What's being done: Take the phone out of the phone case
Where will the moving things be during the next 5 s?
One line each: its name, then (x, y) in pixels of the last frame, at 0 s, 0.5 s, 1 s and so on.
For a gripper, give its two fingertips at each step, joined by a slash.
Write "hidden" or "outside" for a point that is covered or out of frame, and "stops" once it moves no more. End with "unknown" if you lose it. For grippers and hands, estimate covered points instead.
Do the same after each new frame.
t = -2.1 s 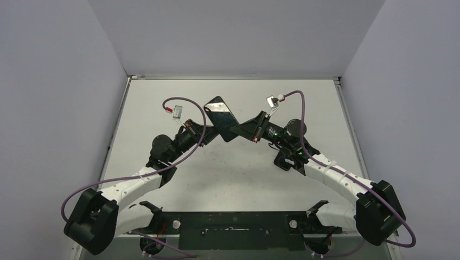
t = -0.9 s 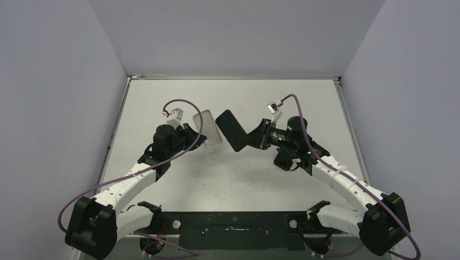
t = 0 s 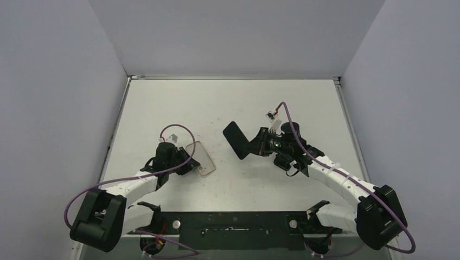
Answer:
bare black phone: (237, 140) (240, 140) (251, 137) (254, 135) stops
robot's left gripper: (197, 165)/(199, 164) (188, 162)/(200, 156) (166, 133)/(186, 129) (160, 140)/(180, 139) stops
robot's right gripper: (243, 148)/(245, 148) (246, 148)/(248, 148) (256, 144)/(258, 144) (256, 141)/(258, 142) (257, 137)/(264, 140) (267, 133)/(285, 135) (298, 127)/(320, 135) (289, 147)/(310, 158) (280, 147)/(299, 159) (282, 146)/(302, 157) (279, 149)/(298, 158)

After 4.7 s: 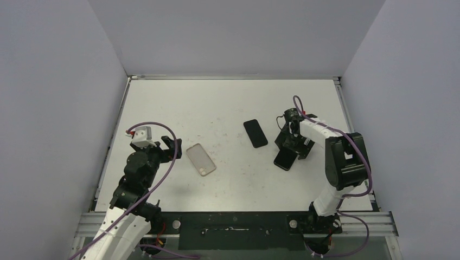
black phone in dark case: (287, 154) (288, 155) (288, 159) (270, 156) (247, 155) (237, 153) (235, 151) (228, 139) (224, 128) (225, 124) (226, 124)
robot's left gripper: (160, 142)/(180, 139) (160, 142)/(181, 139) (176, 149)/(194, 148) (193, 149)/(208, 147) (214, 144)/(228, 142) (224, 145)/(233, 143) (230, 143)/(232, 143) (223, 128)/(224, 128) (217, 122)/(217, 121) (217, 118)/(217, 117) (218, 118)/(218, 117)
robot's right gripper: (281, 148)/(300, 158) (282, 150)/(299, 159) (281, 155)/(296, 160) (262, 150)/(278, 147) (239, 158)/(252, 148) (228, 157)/(240, 145) (226, 155)/(238, 143) (231, 144)/(247, 132) (238, 146)/(251, 137) (238, 142)/(242, 137) (236, 141)/(238, 137)

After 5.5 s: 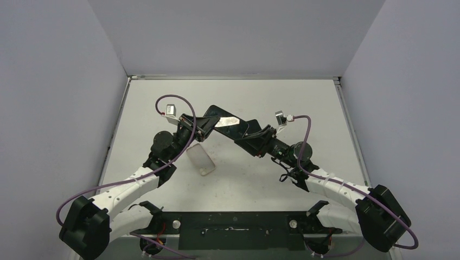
robot's right gripper: (235, 140)/(236, 138) (235, 141)/(237, 137) (236, 144)/(237, 142) (233, 147)/(235, 139) (233, 142)/(233, 139) (230, 144)/(230, 141) (229, 143)/(230, 139) (229, 144)/(231, 136) (230, 136)/(231, 129) (232, 129)/(232, 129) (229, 128)/(229, 128)

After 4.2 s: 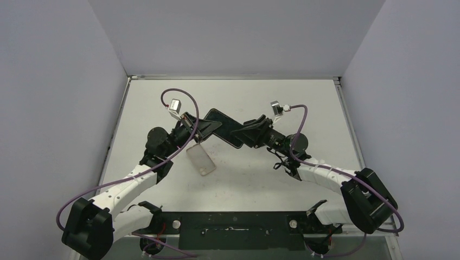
black phone in dark case: (225, 128) (223, 126) (222, 124) (220, 120) (219, 119) (220, 119) (221, 119) (228, 124) (224, 121) stops
robot's left gripper: (221, 123)/(221, 122) (220, 120)/(220, 118) (224, 119)/(224, 118) (220, 116)/(220, 115) (218, 114)/(218, 113) (219, 116)/(219, 115) (221, 115)/(221, 113) (229, 119)/(229, 118) (220, 113)/(220, 112) stops
robot's right gripper: (231, 131)/(232, 129) (231, 129)/(231, 128) (229, 126)/(229, 126) (230, 133)/(230, 130) (228, 137)/(229, 135) (228, 138)/(229, 136) (228, 139)/(230, 136) (236, 135)/(238, 134) (236, 146)/(240, 138) (231, 139)/(232, 131) (230, 138)/(230, 135)

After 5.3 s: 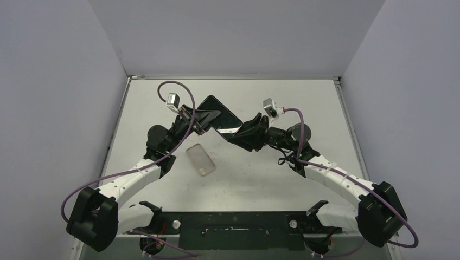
black phone in dark case: (220, 118) (222, 119) (225, 124) (223, 127) (222, 134) (222, 137) (224, 140) (224, 142) (222, 139) (218, 129) (218, 128)
robot's left gripper: (221, 113)/(221, 111) (221, 112)/(220, 110) (224, 119)/(224, 118) (224, 123)/(224, 123) (225, 130)/(225, 131) (226, 134)/(226, 135) (228, 137)/(227, 138) (229, 141)/(228, 142) (228, 137)/(227, 138) (220, 122)/(220, 123) (219, 124)/(219, 123)
robot's right gripper: (228, 138)/(229, 134) (228, 139)/(230, 133) (239, 136)/(245, 127) (245, 151)/(250, 137) (238, 159)/(239, 147) (235, 159)/(235, 151) (236, 160)/(235, 156) (235, 161)/(234, 157) (234, 154)/(234, 151) (238, 150)/(243, 138) (235, 140)/(240, 135)

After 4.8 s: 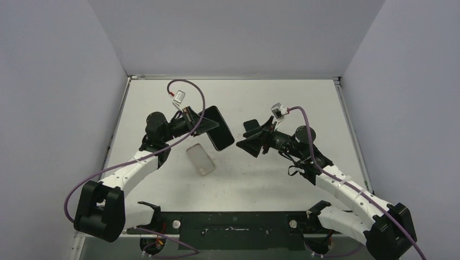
robot's right gripper: (237, 142)/(243, 134) (234, 137)/(237, 135) (234, 137)/(238, 134) (232, 138)/(235, 137) (232, 140)/(236, 139) (232, 144)/(235, 144) (233, 140)/(236, 140) stops

